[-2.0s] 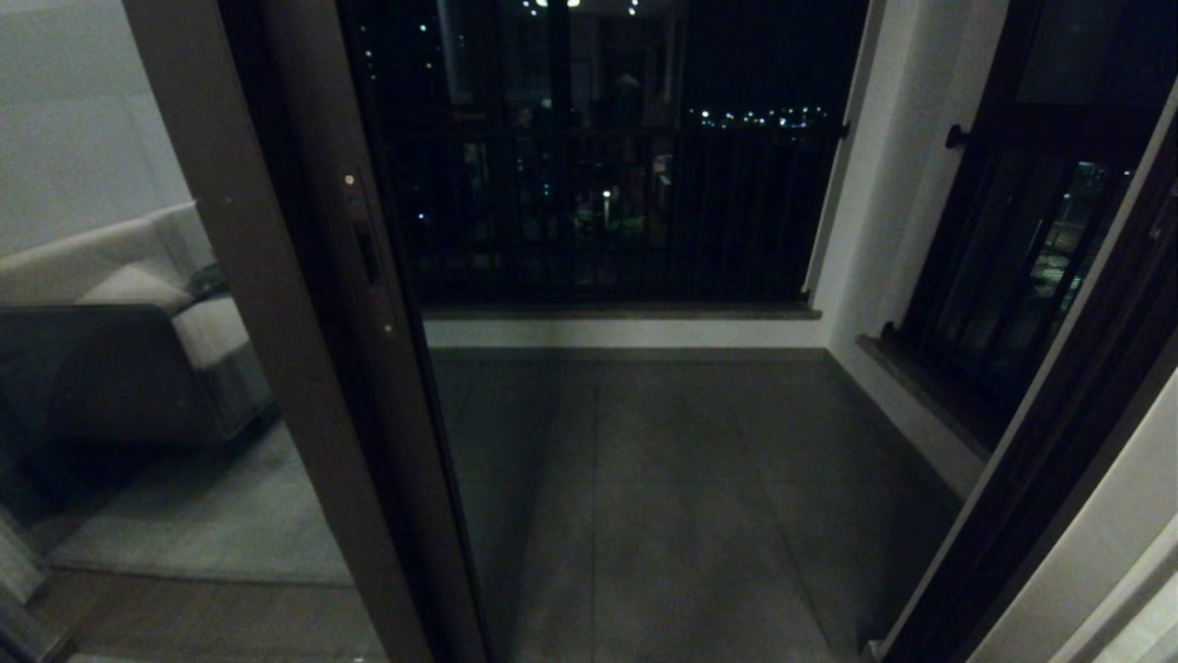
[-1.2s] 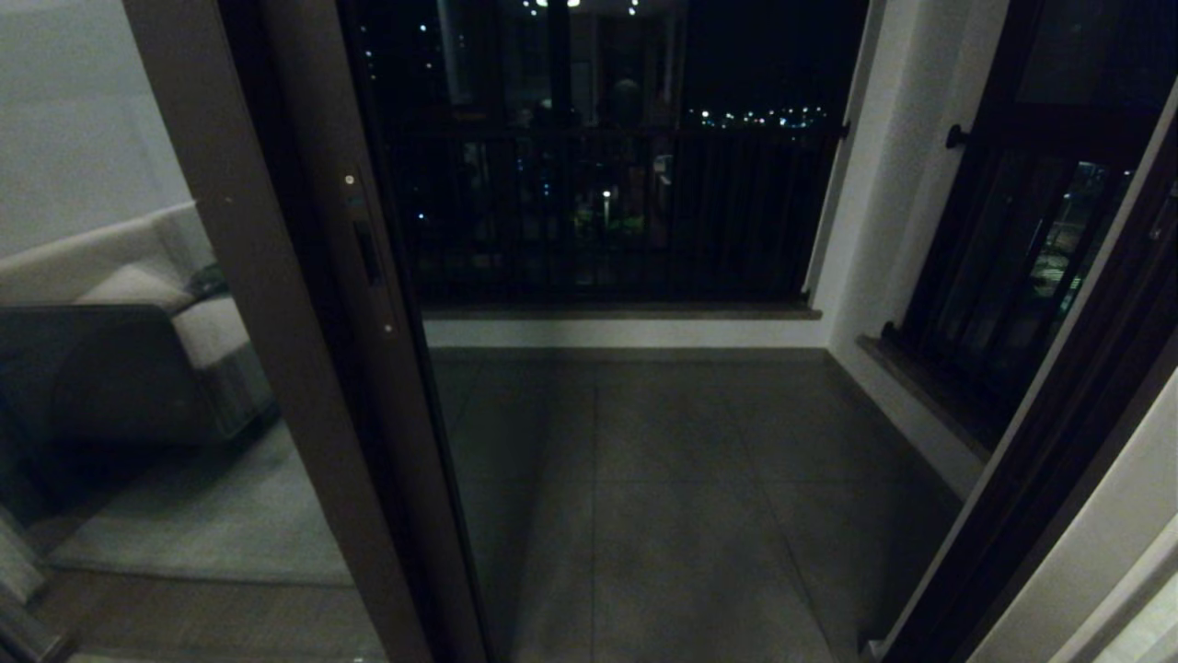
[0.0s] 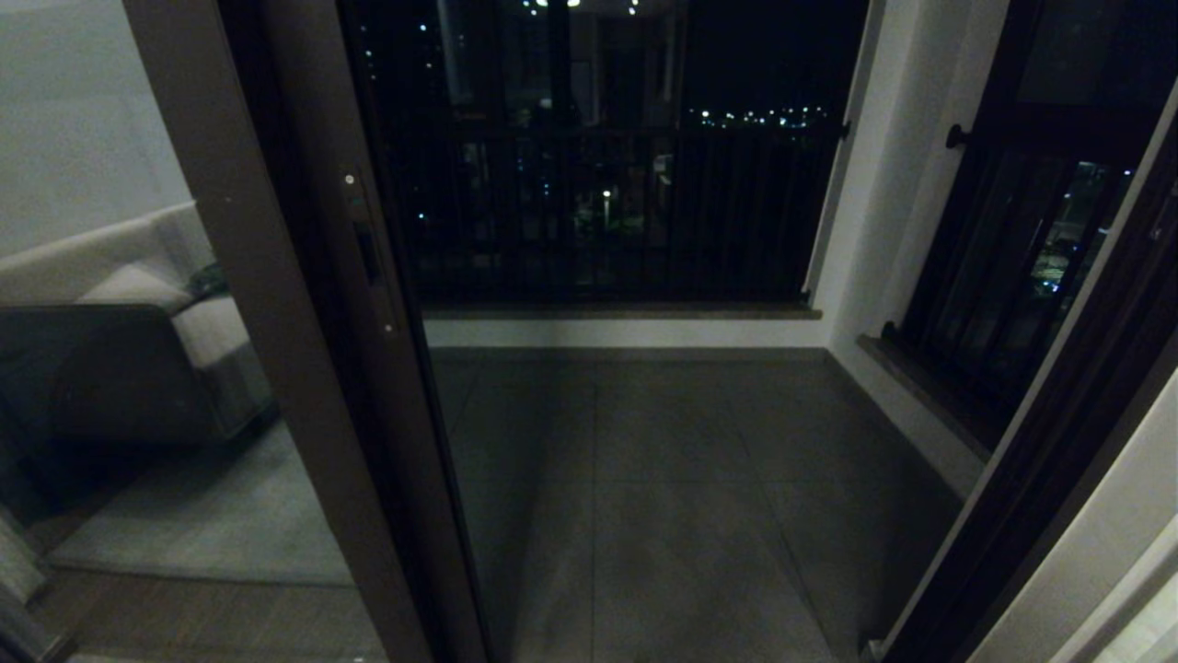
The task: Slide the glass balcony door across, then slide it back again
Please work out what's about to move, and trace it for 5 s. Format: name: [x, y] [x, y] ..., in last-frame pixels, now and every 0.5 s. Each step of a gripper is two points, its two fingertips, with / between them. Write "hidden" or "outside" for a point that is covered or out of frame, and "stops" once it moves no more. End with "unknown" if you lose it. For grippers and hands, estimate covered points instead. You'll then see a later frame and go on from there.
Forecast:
robot's left gripper: outside [77, 441]/[81, 442] [202, 311]/[205, 311] [310, 254]/[313, 254] [369, 251]/[378, 251] [383, 248]/[438, 245] [379, 250]/[449, 250] [361, 248]/[439, 248] [369, 249]/[449, 251] [373, 245]/[454, 251] [380, 243]/[460, 249]

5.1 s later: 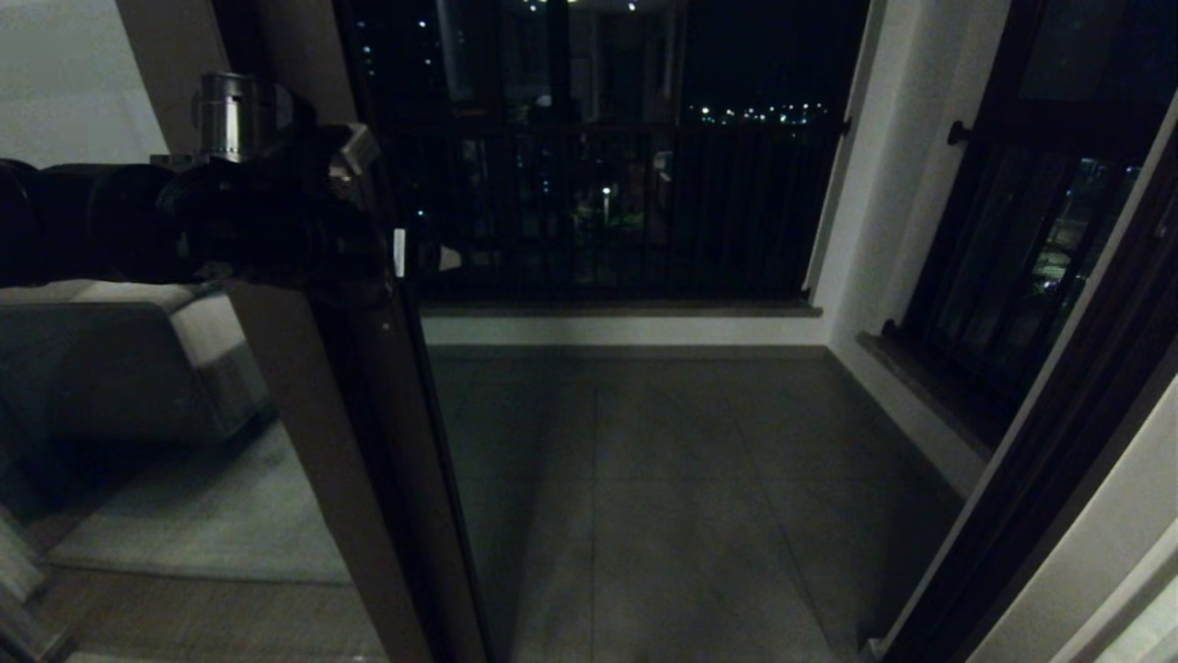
sliding glass door: [276, 317] [279, 317] [282, 317] [288, 317] [307, 317] [329, 317] [342, 317] [352, 317] [361, 317] [376, 317] [385, 317]
robot's left gripper: [385, 239]/[465, 244] [405, 237]/[485, 244] [422, 237]/[501, 245] [431, 239]/[511, 248] [441, 239]/[521, 249] [454, 242]/[534, 252] [472, 243]/[554, 256] [490, 244]/[575, 260] [501, 245]/[586, 261] [515, 241]/[601, 258] [530, 244]/[616, 262]

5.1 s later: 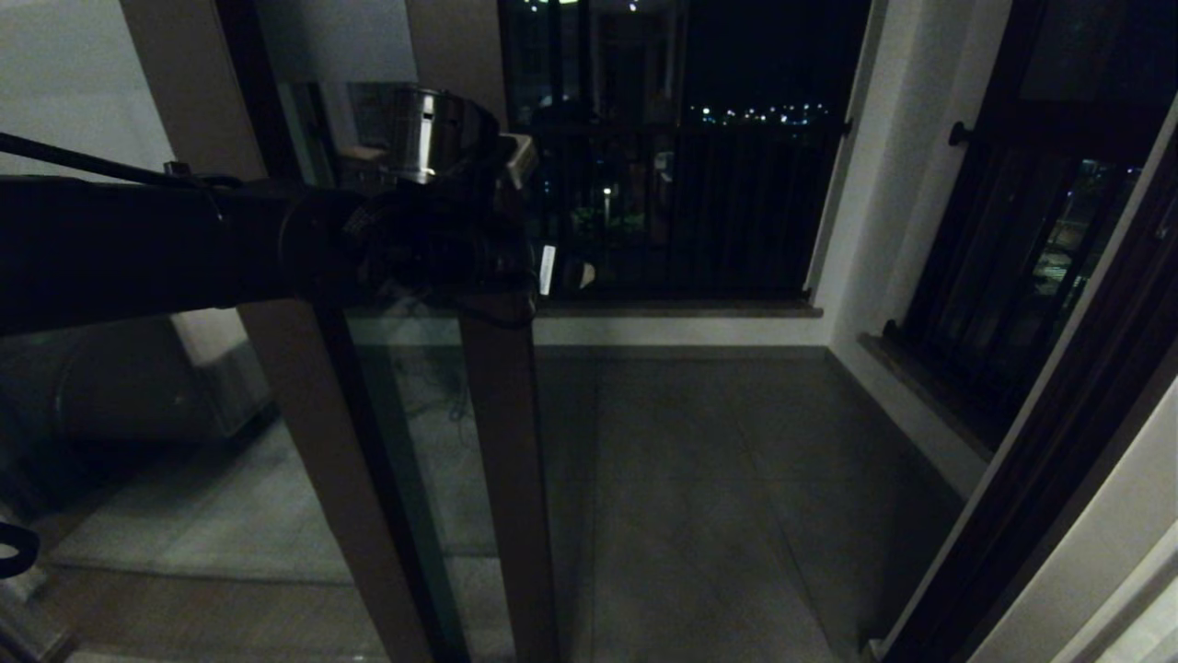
sliding glass door: [387, 317] [401, 317] [417, 317] [435, 317] stops
robot's left gripper: [531, 244]/[617, 263] [552, 247]/[640, 267] [569, 255]/[658, 277] [577, 256]/[667, 279] [593, 249]/[685, 271] [585, 251]/[683, 268] [535, 206]/[636, 216] [550, 222]/[648, 234] [574, 233]/[672, 247] [583, 238]/[678, 252] [580, 242]/[675, 255]

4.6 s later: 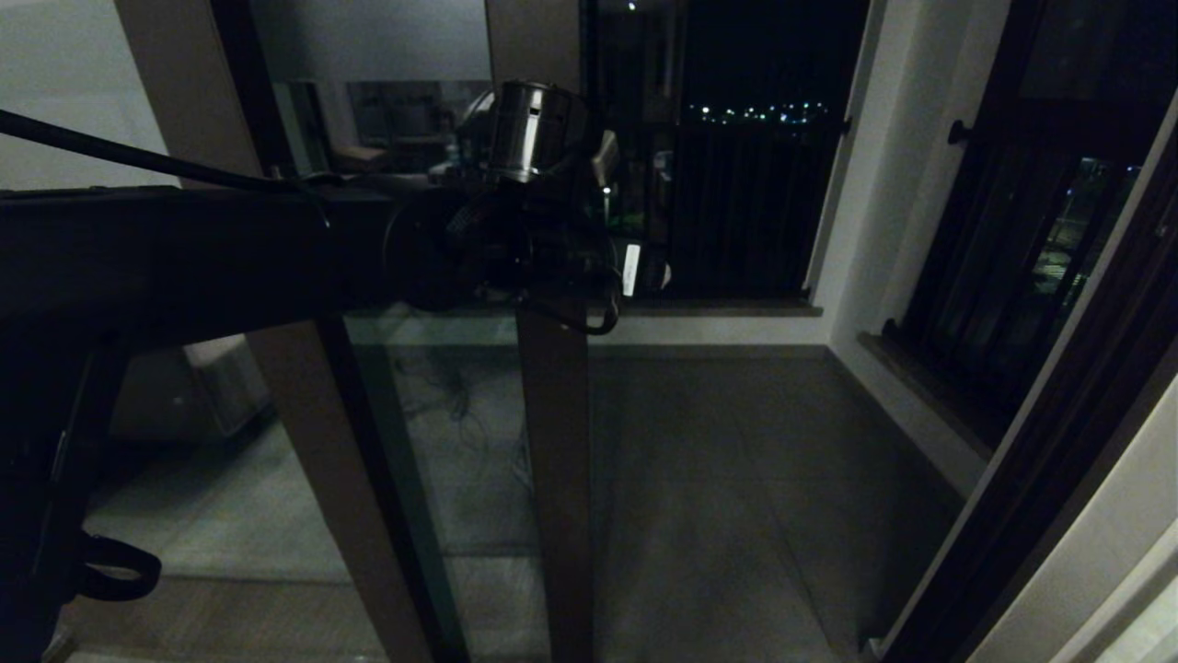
sliding glass door: [438, 317] [438, 317] [438, 317] [438, 317] [438, 317] [438, 317] [439, 317] [445, 317] [454, 317] [467, 317] [472, 317]
robot's left gripper: [583, 241]/[678, 254] [579, 240]/[674, 253] [580, 243]/[674, 257] [578, 250]/[668, 264] [569, 238]/[663, 251] [577, 246]/[669, 259] [588, 244]/[679, 257] [599, 240]/[691, 255] [618, 246]/[711, 263] [634, 257]/[727, 276] [646, 258]/[740, 279]

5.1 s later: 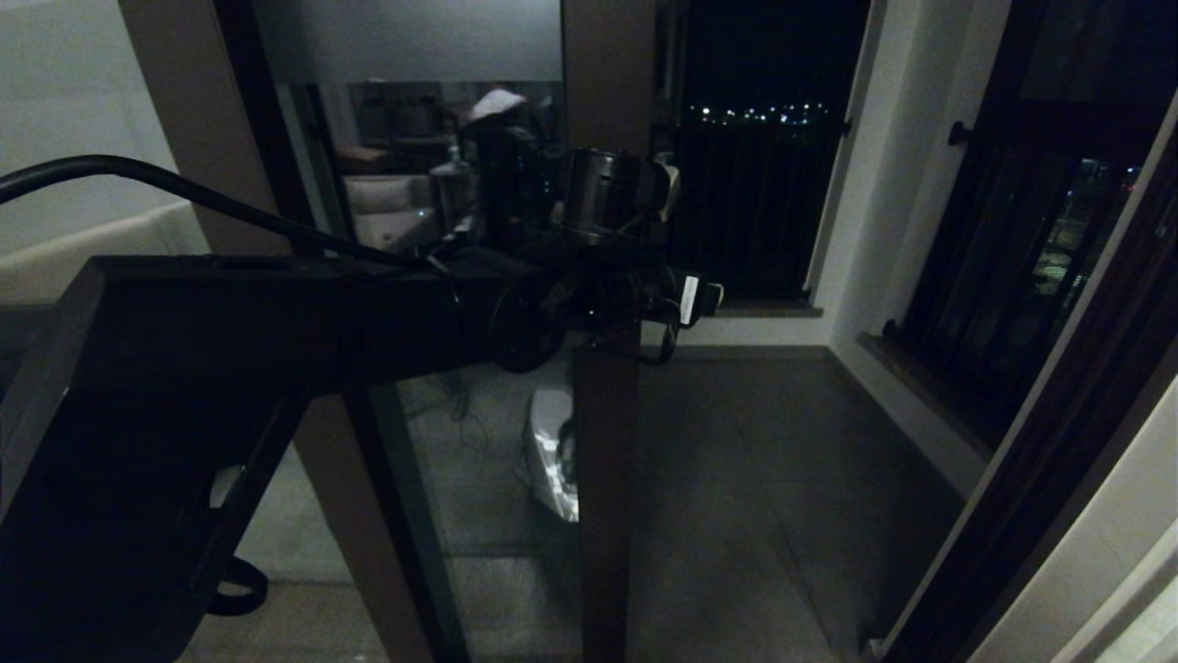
robot's left gripper: [647, 259]/[741, 280] [656, 255]/[751, 277] [668, 260]/[762, 283] [675, 263]/[771, 288] [653, 250]/[756, 274] [571, 227]/[674, 249] [150, 250]/[159, 251] outside outside outside outside

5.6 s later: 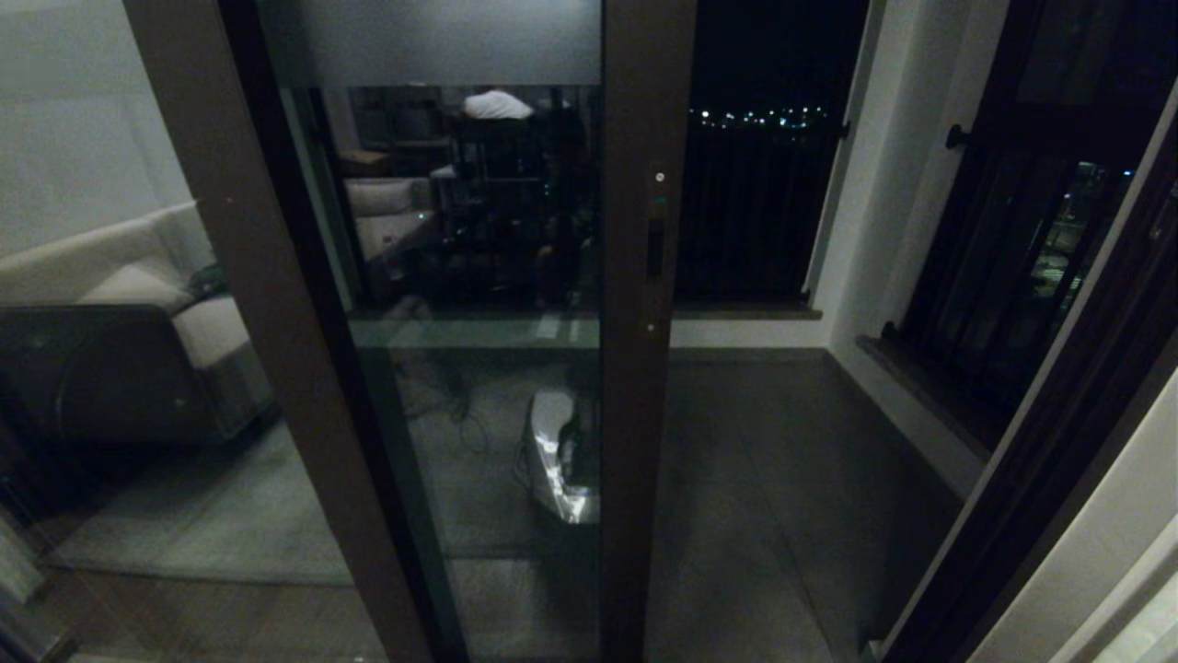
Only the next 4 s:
robot's right gripper: outside outside outside outside [889, 218]/[893, 218] [748, 232]/[752, 231] [672, 298]/[675, 298] [676, 243]/[679, 243] [692, 233]/[695, 233]

